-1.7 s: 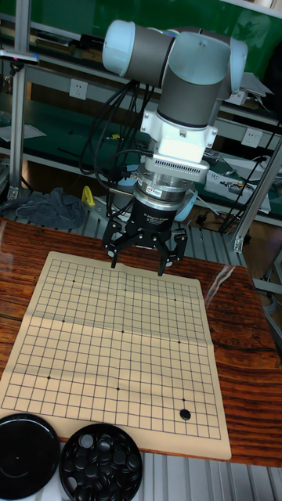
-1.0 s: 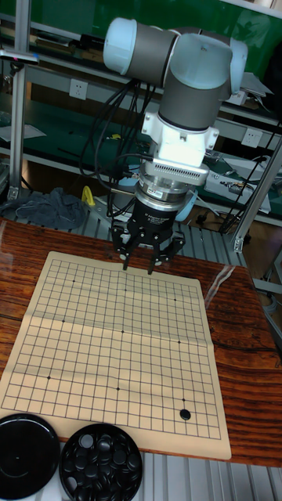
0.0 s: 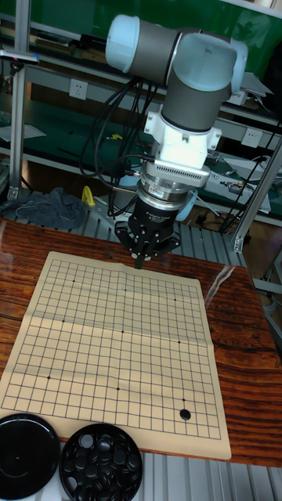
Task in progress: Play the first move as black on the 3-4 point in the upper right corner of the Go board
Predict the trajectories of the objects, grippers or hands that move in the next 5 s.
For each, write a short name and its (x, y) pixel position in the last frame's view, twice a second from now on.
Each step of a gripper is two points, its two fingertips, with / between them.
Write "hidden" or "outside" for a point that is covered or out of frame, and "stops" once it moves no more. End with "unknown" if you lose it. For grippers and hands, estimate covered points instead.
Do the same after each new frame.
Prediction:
black two-finger gripper: (137, 268)/(140, 269) (135, 274)/(139, 275) (133, 285)/(136, 286) (128, 302)/(132, 303) (125, 313)/(128, 314) (122, 320)/(125, 321) (119, 331)/(122, 332) (114, 368)/(118, 369) (109, 405)/(113, 406) (111, 426)/(115, 427) (112, 447)/(117, 448)

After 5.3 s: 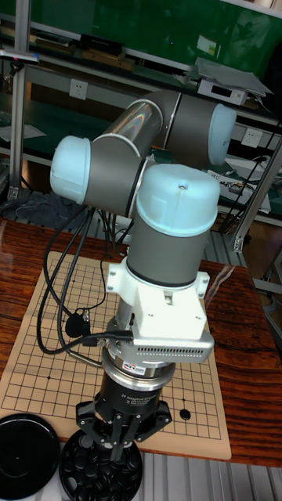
black two-finger gripper: (113, 460)/(118, 460) (115, 456)/(119, 457) (116, 453)/(120, 453) (116, 445)/(120, 445) (112, 427)/(116, 427) (119, 443)/(125, 443) (125, 460)/(134, 459) (128, 466)/(138, 465) stops

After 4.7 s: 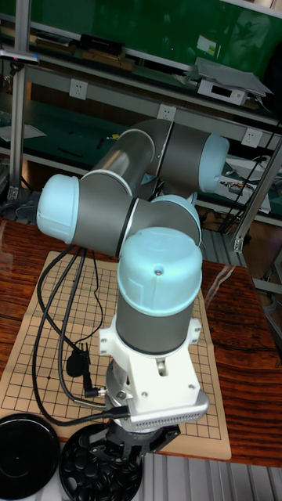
black two-finger gripper: (126, 465)/(138, 464) (127, 467)/(139, 466) (128, 469)/(141, 467) (129, 469)/(141, 466) (129, 468)/(141, 465) (130, 467)/(142, 465) (131, 466)/(142, 464) (130, 466)/(141, 463) (126, 465)/(138, 463) (119, 465)/(131, 462) (113, 465)/(125, 462)

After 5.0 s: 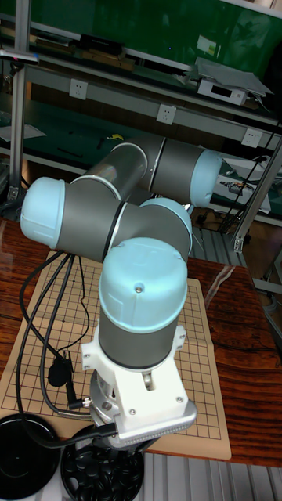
black two-finger gripper: (113, 465)/(125, 462) (112, 468)/(124, 464) (112, 467)/(124, 463) (112, 465)/(123, 460) (111, 464)/(121, 457) (111, 464)/(120, 456) stops

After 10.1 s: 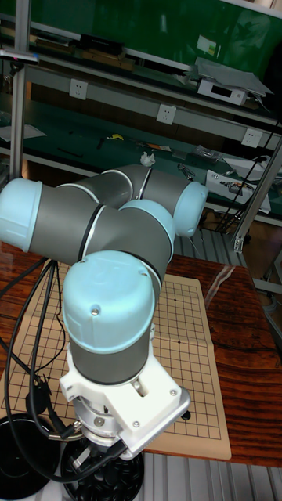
black two-finger gripper: (106, 463)/(115, 456) (106, 481)/(116, 473) (107, 478)/(116, 471) (108, 471)/(117, 464) (109, 465)/(118, 457) (109, 461)/(119, 454) stops

